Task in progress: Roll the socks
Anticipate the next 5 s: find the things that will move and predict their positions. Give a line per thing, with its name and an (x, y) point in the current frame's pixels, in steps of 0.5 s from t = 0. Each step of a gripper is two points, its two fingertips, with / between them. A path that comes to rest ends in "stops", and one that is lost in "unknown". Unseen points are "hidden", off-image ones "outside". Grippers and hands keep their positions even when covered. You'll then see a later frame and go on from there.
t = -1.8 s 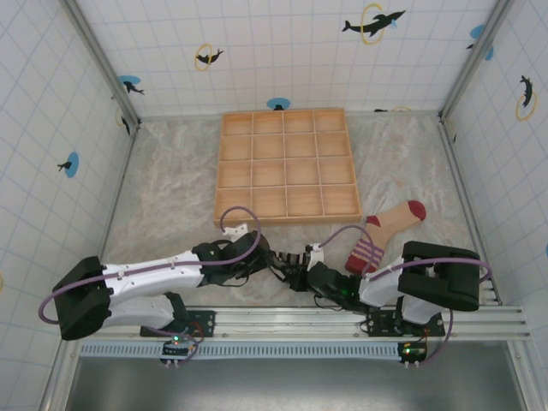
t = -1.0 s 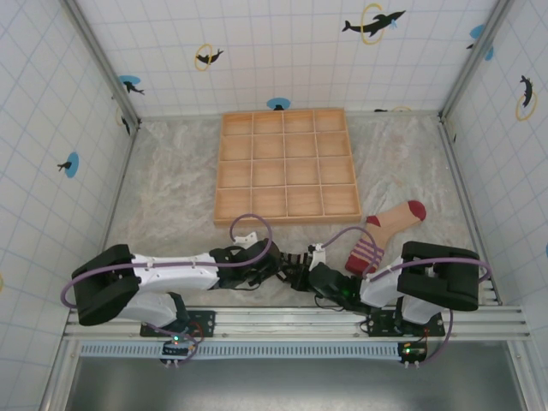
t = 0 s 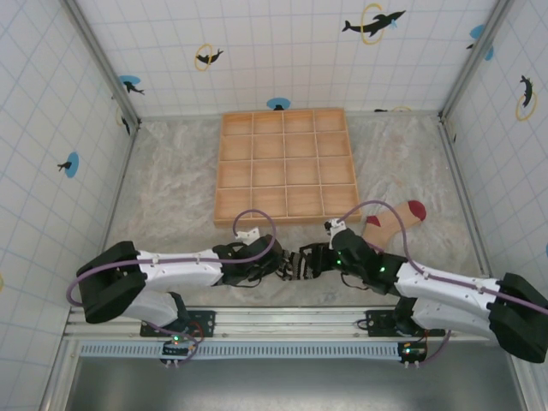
robot's left gripper: (274, 260)/(275, 260) (272, 261)/(273, 260) (273, 261)/(275, 260) (274, 266)/(276, 265) (270, 268)/(271, 267) (270, 267)/(271, 267) (272, 267)/(273, 267) (272, 267)/(274, 267) (272, 268)/(274, 267) (257, 273)/(276, 262) (257, 269)/(282, 256)
robot's right gripper: (300, 250)/(316, 248) (314, 267)/(326, 269) (310, 269)/(315, 270) (310, 251)/(311, 251) (297, 240)/(298, 240) (289, 244)/(305, 234) (295, 280)/(307, 261) (281, 282)/(293, 262) (278, 279)/(286, 266) (281, 271)/(282, 269) (292, 268)/(293, 267)

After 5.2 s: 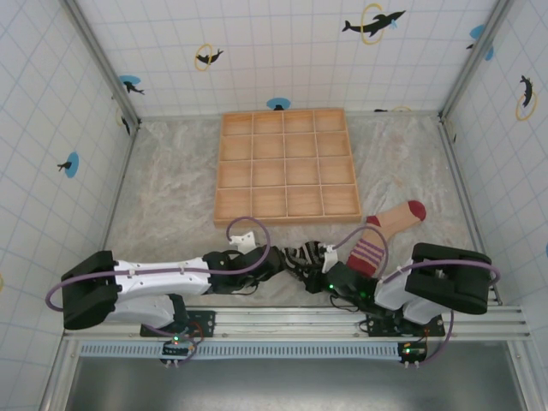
black sock with white stripes: (303, 258) (307, 259) (308, 259) (302, 260) (293, 262) (287, 264) (284, 266) (284, 266) (284, 266) (288, 264) (292, 264)
robot's left gripper: (260, 267)/(283, 256) (274, 267)/(292, 258) (285, 262)/(299, 255) (292, 257)/(297, 254) (280, 257)/(284, 255) (264, 262)/(268, 260) (268, 264)/(271, 262) (269, 265)/(272, 263) (267, 265)/(270, 263) (257, 267)/(277, 256) (260, 265)/(279, 255)
robot's right gripper: (297, 267)/(299, 267) (302, 266)/(303, 267) (304, 266)/(305, 267) (304, 265)/(305, 266) (305, 261)/(319, 266) (297, 267)/(314, 254) (282, 292)/(293, 270) (270, 286)/(282, 267) (271, 279)/(282, 265) (278, 271)/(280, 269) (292, 272)/(294, 271)

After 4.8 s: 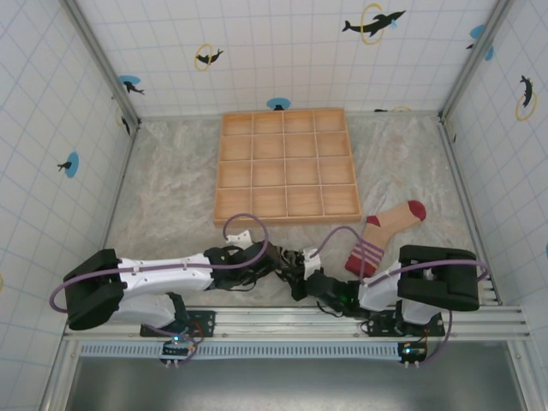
black sock with white stripes: (290, 263) (295, 265) (299, 265) (303, 265) (307, 265) (308, 265) (307, 265) (306, 260) (304, 254) (298, 246) (275, 226)
robot's left gripper: (256, 267)/(277, 255) (272, 263)/(288, 255) (284, 270)/(298, 262) (295, 267)/(301, 263) (299, 264)/(303, 262) (301, 264)/(306, 263) (301, 264)/(305, 263) (302, 264)/(308, 263) (289, 264)/(313, 259) (264, 251)/(288, 242) (228, 244)/(252, 229)
robot's right gripper: (285, 271)/(287, 270) (297, 273)/(299, 273) (302, 276)/(304, 277) (304, 275)/(306, 276) (308, 269)/(320, 274) (318, 262)/(335, 268) (305, 269)/(321, 273) (307, 273)/(315, 275) (313, 271)/(316, 272) (304, 250)/(308, 250) (277, 224)/(281, 224)

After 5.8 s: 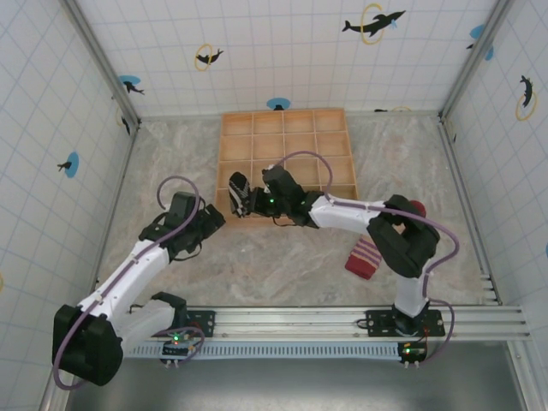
black sock with white stripes: (240, 194) (230, 198) (229, 200) (229, 201) (229, 201) (230, 201) (230, 201) (230, 201) (230, 201) hidden hidden
robot's left gripper: (199, 236)/(220, 216) (193, 226)/(215, 208) (198, 221)/(220, 205) (204, 217)/(225, 203) (206, 215)/(226, 201) (205, 212)/(225, 200) (205, 212)/(226, 200) (206, 213)/(228, 202) (224, 204)/(252, 196) (235, 221)/(264, 214) (230, 221)/(259, 212)
robot's right gripper: (244, 202)/(248, 204) (233, 204)/(237, 206) (229, 209)/(232, 211) (229, 210)/(233, 212) (227, 208)/(234, 212) (228, 206)/(239, 211) (225, 212)/(241, 215) (256, 204)/(278, 206) (338, 222)/(360, 228) (367, 254)/(385, 261) (362, 252)/(375, 257)

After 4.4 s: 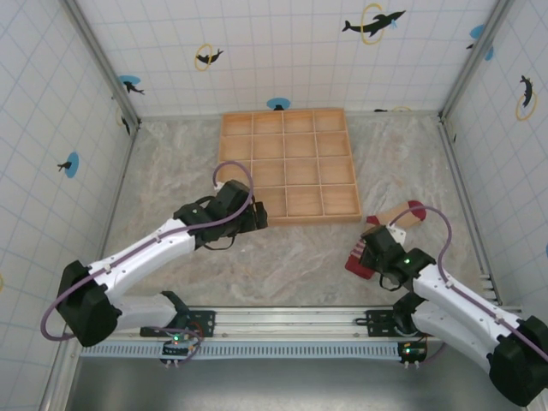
tan and red sock: (384, 234) (383, 232) (374, 235) (369, 238) (369, 238) (361, 241) (340, 248) (320, 253) stops
robot's left gripper: (235, 221)/(265, 214) (231, 221)/(260, 212) (239, 223)/(268, 214) (278, 243)/(300, 241) (312, 249)/(329, 251) (322, 248)/(331, 249) (304, 261)/(304, 261) (272, 269)/(278, 268) (253, 268)/(280, 263) (245, 269)/(273, 262) (245, 269)/(273, 262)
robot's right gripper: (365, 252)/(384, 259) (364, 252)/(378, 257) (342, 260)/(354, 262) (329, 258)/(351, 261) (342, 240)/(365, 246) (342, 241)/(365, 246) (325, 253)/(345, 248) (307, 287)/(322, 269) (298, 295)/(306, 277) (286, 295)/(293, 278) (283, 293)/(289, 279)

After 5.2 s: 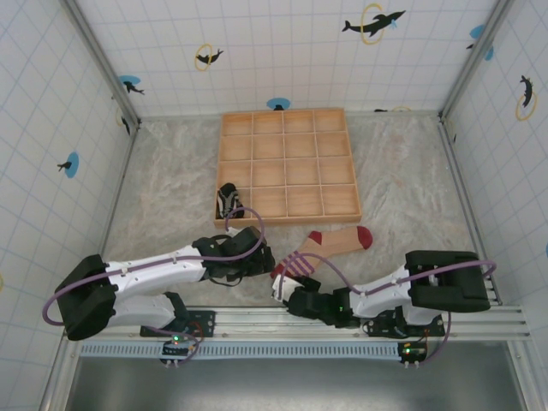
tan and red sock: (319, 253) (322, 251) (333, 244) (338, 244) (340, 244) (342, 243) (339, 244) (321, 250) stops
robot's left gripper: (245, 269)/(273, 262) (246, 268)/(273, 261) (261, 257)/(283, 251) (282, 266)/(299, 264) (294, 265)/(305, 263) (302, 261)/(306, 260) (297, 260)/(299, 259) (280, 265)/(282, 265) stops
robot's right gripper: (282, 289)/(287, 278) (289, 279)/(289, 279) (304, 266)/(304, 266) (314, 267)/(315, 267) (315, 267)/(316, 267) (316, 266)/(316, 266) (309, 265)/(322, 263) (304, 283)/(316, 268) (287, 289)/(296, 271) (286, 285)/(293, 270) (285, 278)/(289, 271)

